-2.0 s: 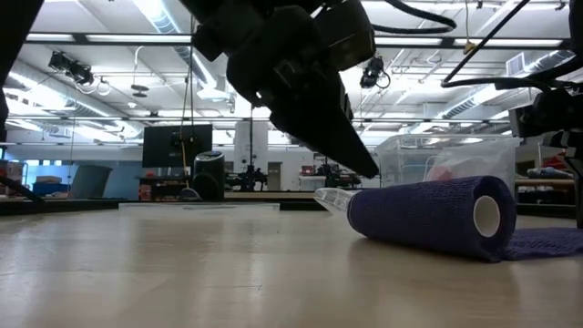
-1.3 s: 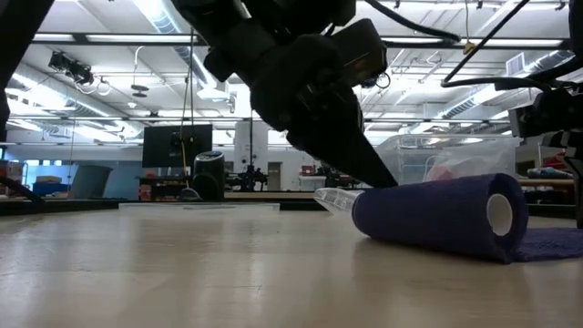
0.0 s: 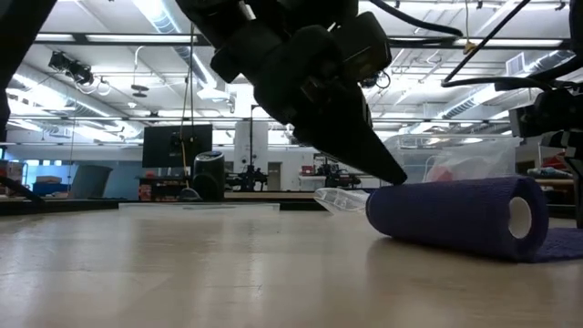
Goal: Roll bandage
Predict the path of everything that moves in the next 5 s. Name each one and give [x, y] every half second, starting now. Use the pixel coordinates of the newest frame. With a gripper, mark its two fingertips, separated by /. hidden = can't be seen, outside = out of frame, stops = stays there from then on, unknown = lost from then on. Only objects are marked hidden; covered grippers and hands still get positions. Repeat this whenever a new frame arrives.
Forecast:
purple bandage roll: [458, 218] [450, 218] [447, 219] [447, 219] [448, 219] [464, 218] [519, 218] [527, 217] [528, 217] [535, 216] [537, 216]
robot's left gripper: [399, 178]/[399, 178] [420, 152]/[420, 152] [392, 131]/[392, 131] [361, 73]/[361, 73] [299, 52]/[299, 52] [297, 56]/[297, 56] [297, 57]/[297, 57] [297, 61]/[297, 61] [296, 78]/[296, 78] stops
robot's right gripper: outside outside [572, 202]/[572, 202] [479, 105]/[479, 105] [391, 158]/[391, 158] [424, 203]/[424, 203] [505, 220]/[505, 220] [466, 185]/[466, 185] [570, 203]/[570, 203] outside outside

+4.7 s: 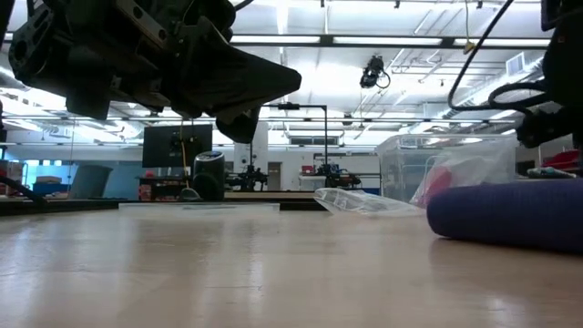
purple bandage roll: [537, 216] [537, 216] [538, 216] [539, 215] [535, 212] [505, 189] [321, 197] [207, 205] [139, 214] [135, 214] [168, 212]
robot's left gripper: [297, 79]/[297, 79] [295, 85]/[295, 85] [278, 119]/[278, 119] [217, 118]/[217, 117] [210, 113]/[210, 113] [193, 67]/[193, 67] [122, 7]/[122, 6] outside outside [58, 22]/[58, 22] [107, 95]/[107, 95]
robot's right gripper: outside [562, 157]/[562, 157] [497, 118]/[496, 130] [471, 176]/[484, 193] [486, 224]/[494, 233] [433, 195]/[441, 203] [267, 190]/[280, 200] [126, 211]/[155, 225] [86, 92]/[137, 137] [289, 198]/[291, 198] [299, 227]/[299, 227]

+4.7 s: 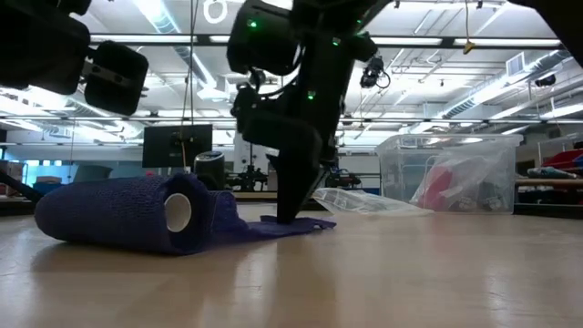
purple bandage roll: [135, 214] [198, 211] [211, 210] [221, 210] [257, 208] [250, 209] [244, 210] [272, 208] [289, 206] [294, 206] [295, 206]
robot's left gripper: [73, 45]/[73, 44] [134, 128]/[134, 128] [195, 136]/[195, 136] [195, 202]/[195, 202] [157, 183]/[157, 183] [246, 165]/[246, 165] [211, 204]/[211, 204] [191, 175]/[191, 175] [233, 119]/[233, 119] [246, 149]/[246, 149] [210, 153]/[210, 153]
robot's right gripper: [286, 230]/[286, 230] [307, 225]/[308, 224] [303, 223]/[303, 223] [307, 226]/[307, 226] [326, 229]/[326, 229] [326, 229]/[326, 229] [327, 229]/[327, 229] [329, 228]/[329, 228] [332, 216]/[332, 216] [342, 203]/[342, 203] [351, 149]/[351, 149]

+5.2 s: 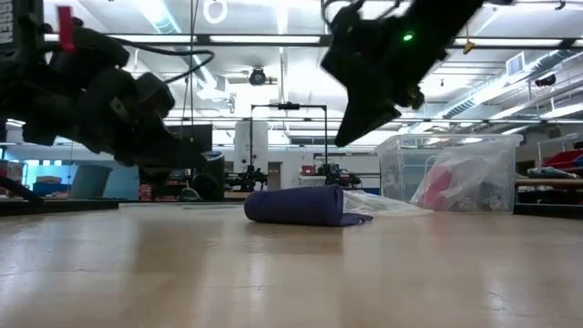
purple bandage roll: [295, 206] [303, 206] [312, 206] [314, 206] [312, 207] [311, 206] [308, 206] [299, 190] [297, 142] [311, 81] [321, 42]
clear plastic lid: [200, 209] [203, 209] [207, 209] [210, 209] stops
robot's left gripper: [205, 163]/[205, 163] [236, 181]/[235, 175] [266, 195]/[263, 184] [262, 200]/[258, 190] [258, 201]/[252, 188] [258, 201]/[252, 189] [258, 200]/[251, 189] [253, 136]/[241, 118] [244, 121]/[232, 101] [258, 48]/[246, 27] [254, 27]/[242, 5]
robot's right gripper: [339, 144]/[339, 144] [338, 155]/[343, 158] [340, 159]/[349, 164] [359, 175]/[369, 178] [352, 184]/[361, 190] [345, 188]/[355, 195] [335, 186]/[339, 189] [334, 172]/[335, 172] [332, 106]/[332, 106] [348, 42]/[348, 42] outside

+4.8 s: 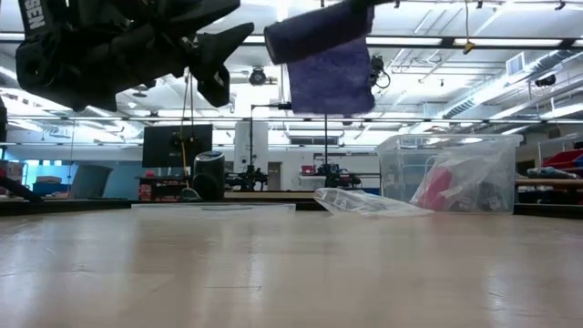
purple bandage roll: [322, 46] [320, 36] [319, 36] [318, 37] [318, 37] [316, 36] [315, 35] [312, 31] [310, 36] [299, 23] [289, 10]
robot's left gripper: [253, 26]/[240, 3] [256, 27]/[244, 4] [262, 24]/outside [263, 24]/outside [265, 33]/[255, 8] [266, 33]/[256, 8] [268, 41]/[260, 18] [263, 22]/outside [268, 36]/[259, 12] [264, 29]/[263, 27] outside
robot's right gripper: [354, 5]/[354, 5] outside outside outside outside outside outside outside outside outside outside

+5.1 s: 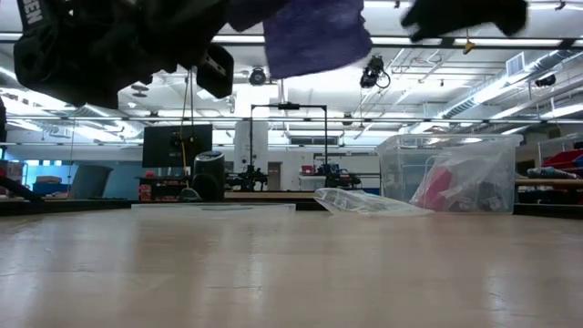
purple bandage roll: [287, 7] [282, 26] [291, 59] [291, 42] [290, 25] [291, 10] [295, 3] [307, 1] [311, 0] [304, 4] [292, 10]
robot's left gripper: outside [223, 19]/[222, 18] [231, 52]/[230, 51] [219, 68]/[217, 68] [217, 16]/[216, 15] outside outside outside outside outside [252, 8]/[252, 7]
robot's right gripper: [404, 26]/[412, 40] [405, 37]/[409, 70] [375, 57]/[378, 93] [362, 35]/[362, 66] [380, 6]/[375, 51] outside/[376, 16] outside [333, 8]/[333, 8] outside [358, 13]/[358, 13] outside

